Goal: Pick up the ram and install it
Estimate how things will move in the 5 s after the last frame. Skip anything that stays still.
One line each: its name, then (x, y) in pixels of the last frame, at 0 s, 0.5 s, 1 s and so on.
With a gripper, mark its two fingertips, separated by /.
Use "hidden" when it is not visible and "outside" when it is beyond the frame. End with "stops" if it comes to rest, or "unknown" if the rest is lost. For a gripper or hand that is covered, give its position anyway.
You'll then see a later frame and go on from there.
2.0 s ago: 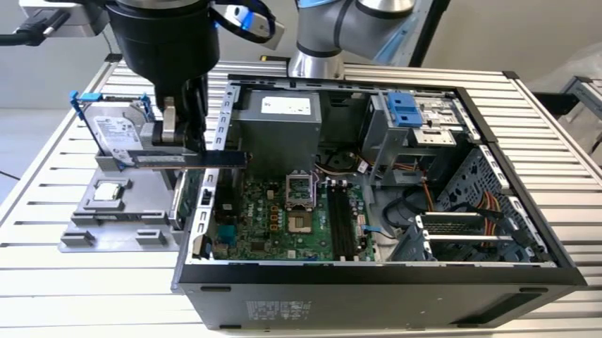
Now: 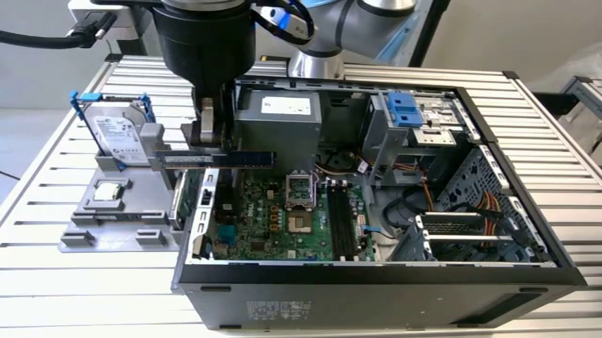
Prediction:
blue RAM stick: (215, 160) (222, 160) (229, 160) (236, 160) (242, 160) (248, 160) (254, 160) (261, 160) (266, 160) (272, 160) (277, 160)
black robot gripper: (215, 156)/(216, 151) (222, 156)/(223, 151) (229, 156)/(230, 151) (236, 156)/(237, 151) (243, 156)/(244, 151) (249, 156)/(250, 151) (256, 156)/(257, 151) (263, 156)/(263, 151) (269, 156)/(269, 151) (275, 156)/(275, 151) (281, 156)/(281, 151)

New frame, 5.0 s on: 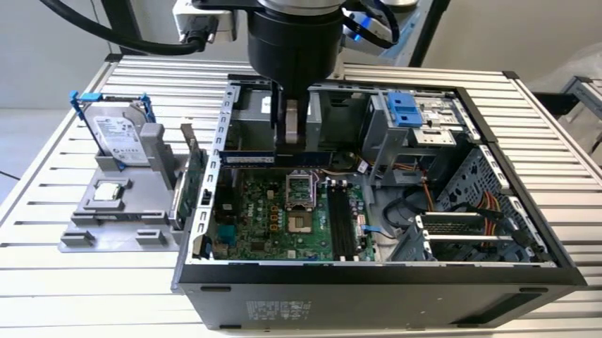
blue RAM stick: (277, 160) (282, 160) (287, 160) (293, 160) (300, 160) (304, 160) (309, 159) (313, 159) (319, 159) (326, 159) (333, 160)
black robot gripper: (281, 156)/(281, 151) (287, 156)/(287, 151) (293, 156)/(293, 151) (299, 156)/(299, 151) (306, 156)/(305, 151) (311, 156)/(310, 151) (315, 156)/(314, 151) (320, 156)/(319, 151) (326, 156)/(325, 151) (332, 156)/(332, 151) (339, 156)/(338, 151)

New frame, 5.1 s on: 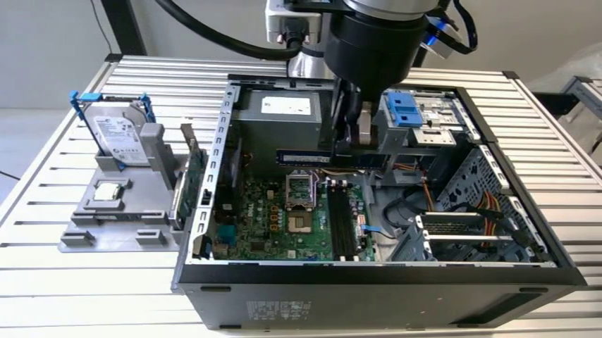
blue RAM stick: (334, 160) (339, 160) (344, 160) (350, 160) stops
black robot gripper: (340, 156)/(340, 151) (346, 156)/(345, 151) (351, 156)/(351, 152) (357, 157)/(356, 152) stops

